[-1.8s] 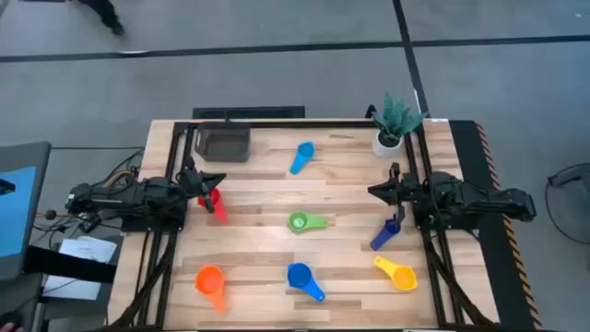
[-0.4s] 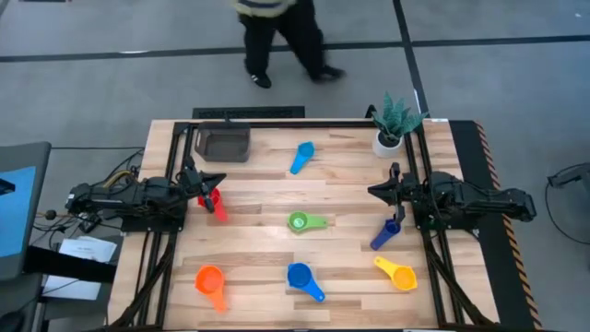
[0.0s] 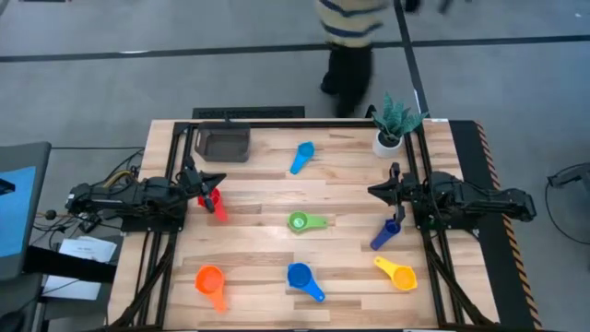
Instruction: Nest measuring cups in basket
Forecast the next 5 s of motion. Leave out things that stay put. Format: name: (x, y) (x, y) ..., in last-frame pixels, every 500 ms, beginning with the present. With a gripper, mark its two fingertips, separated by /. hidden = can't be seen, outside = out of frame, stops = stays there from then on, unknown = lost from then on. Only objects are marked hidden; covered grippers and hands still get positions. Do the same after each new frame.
robot's left gripper: (226, 175)/(226, 175) (228, 179)/(228, 179) (220, 164)/(220, 164) (231, 164)/(231, 164) (240, 184)/(240, 184) (210, 238)/(210, 238) (203, 247)/(203, 247) (192, 268)/(192, 268) (188, 273)/(188, 273) (186, 274)/(187, 280) (187, 278)/(188, 285)
robot's right gripper: (367, 192)/(367, 189) (367, 192)/(367, 189) (373, 181)/(373, 178) (374, 163)/(374, 162) (346, 169)/(347, 168) (286, 205)/(287, 203) (246, 238)/(248, 235) (222, 263)/(224, 259) (217, 266)/(223, 257) (215, 271)/(223, 255) (214, 273)/(222, 251)

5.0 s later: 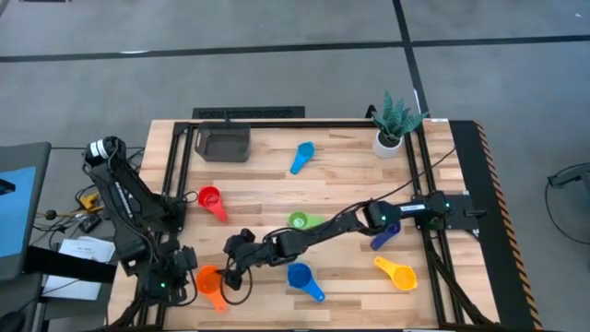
orange measuring cup: (211, 286) (211, 286) (202, 298) (205, 307) stops
robot's left gripper: (187, 278)/(188, 285) (188, 279)/(189, 285) (187, 279)/(189, 285) (187, 280)/(188, 286) (186, 285)/(188, 291) (187, 299)/(187, 306) (187, 300)/(188, 307) stops
robot's right gripper: (214, 273)/(222, 251) (217, 273)/(222, 249) (221, 279)/(224, 255) (218, 276)/(223, 254) (217, 285)/(218, 262) (218, 305)/(214, 281) (219, 301)/(215, 279) (219, 302)/(214, 283) (218, 300)/(214, 288) (218, 298)/(215, 291) (216, 292)/(215, 288)

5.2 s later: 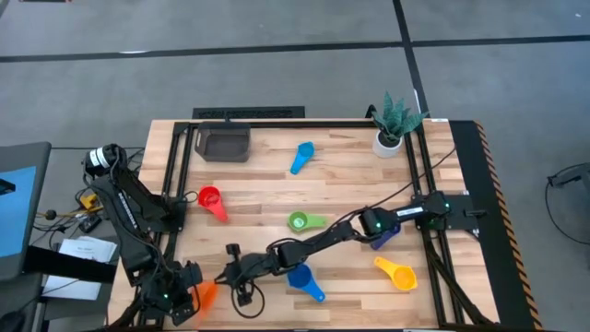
orange measuring cup: (203, 297) (199, 280) (199, 280) (199, 279) (200, 276) (201, 271) (202, 267) (217, 263) (237, 261) (256, 258) (261, 252)
robot's left gripper: (191, 303)/(193, 309) (191, 303)/(193, 309) (185, 305)/(187, 311) (186, 290)/(189, 296) (192, 287)/(194, 293) (193, 291)/(195, 297) (187, 288)/(190, 294) (188, 283)/(190, 287) (192, 281)/(194, 285) (207, 280)/(208, 284) (214, 262)/(216, 266)
robot's right gripper: (214, 282)/(213, 278) (218, 275)/(218, 271) (218, 277)/(218, 261) (211, 276)/(210, 259) (211, 274)/(209, 263) (213, 270)/(213, 266) (218, 272)/(217, 271) (227, 270)/(227, 270) (253, 259)/(253, 259) (270, 256)/(270, 255) (265, 241)/(265, 240)

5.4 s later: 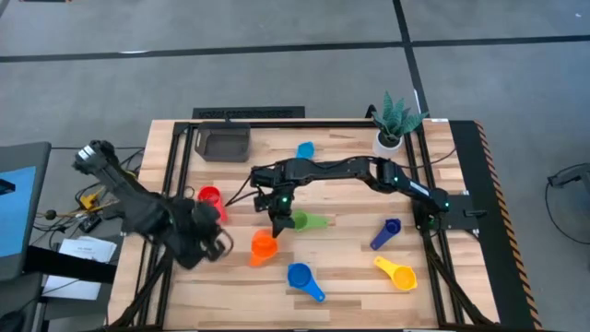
orange measuring cup: (263, 247) (260, 239) (262, 234) (264, 229) (266, 224) (259, 223) (254, 222) (252, 219) (248, 207) (245, 196) (244, 191)
robot's left gripper: (223, 225)/(225, 229) (250, 218)/(253, 221) (256, 223)/(259, 226) (231, 224)/(236, 229) (233, 229)/(238, 235) (240, 231)/(244, 240) (241, 232)/(243, 240) (243, 238)/(243, 238) (245, 229)/(245, 229) (250, 218)/(250, 218) (250, 214)/(250, 214)
robot's right gripper: (273, 237)/(273, 237) (272, 227)/(272, 227) (277, 232)/(277, 232) (279, 216)/(279, 216) (277, 213)/(277, 213) (271, 213)/(271, 213) (267, 211)/(266, 211) (266, 211)/(266, 210) (272, 183)/(271, 179) (267, 170)/(268, 163) (264, 172)/(266, 169)

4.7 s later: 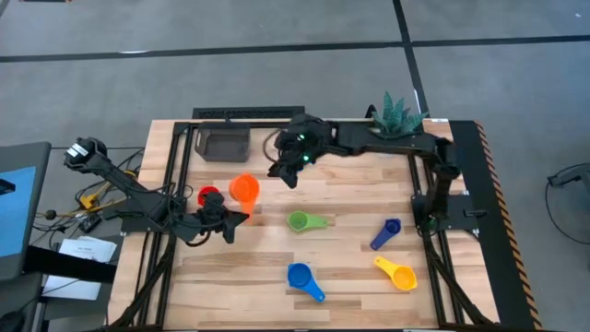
orange measuring cup: (244, 193) (244, 190) (244, 188) (249, 192) (254, 198) (246, 224) (253, 224) (252, 218) stops
robot's left gripper: (250, 215)/(250, 215) (250, 212)/(250, 212) (251, 209)/(251, 209) (251, 210)/(251, 210) (244, 208)/(248, 213) (229, 198)/(232, 203) (221, 196)/(226, 202) (217, 197)/(222, 202) (212, 199)/(217, 205) (202, 193)/(206, 198) (198, 208)/(202, 213)
robot's right gripper: (266, 176)/(268, 170) (261, 179)/(264, 175) (251, 182)/(257, 178) (248, 183)/(250, 182) (257, 191)/(258, 191) (247, 216)/(248, 215) (253, 215)/(255, 213) (254, 209)/(257, 206) (253, 208)/(260, 202) (239, 198)/(247, 192) (214, 197)/(221, 187)

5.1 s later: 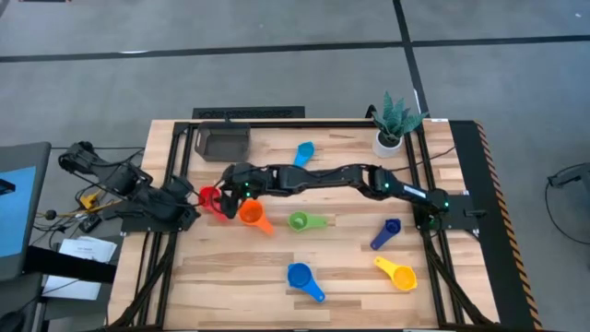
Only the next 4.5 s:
robot's left gripper: (197, 211)/(201, 216) (202, 210)/(208, 214) (203, 222)/(212, 225) (210, 228)/(216, 234) (207, 239)/(209, 249) (206, 233)/(206, 245) (202, 233)/(201, 244) (194, 224)/(193, 235) (188, 214)/(189, 225) (187, 214)/(190, 222)
robot's right gripper: (213, 201)/(219, 189) (231, 195)/(239, 179) (220, 190)/(226, 178) (218, 188)/(224, 177) (231, 204)/(242, 192) (228, 243)/(236, 226) (221, 236)/(227, 219) (216, 219)/(221, 201) (207, 210)/(213, 193) (215, 204)/(222, 190)

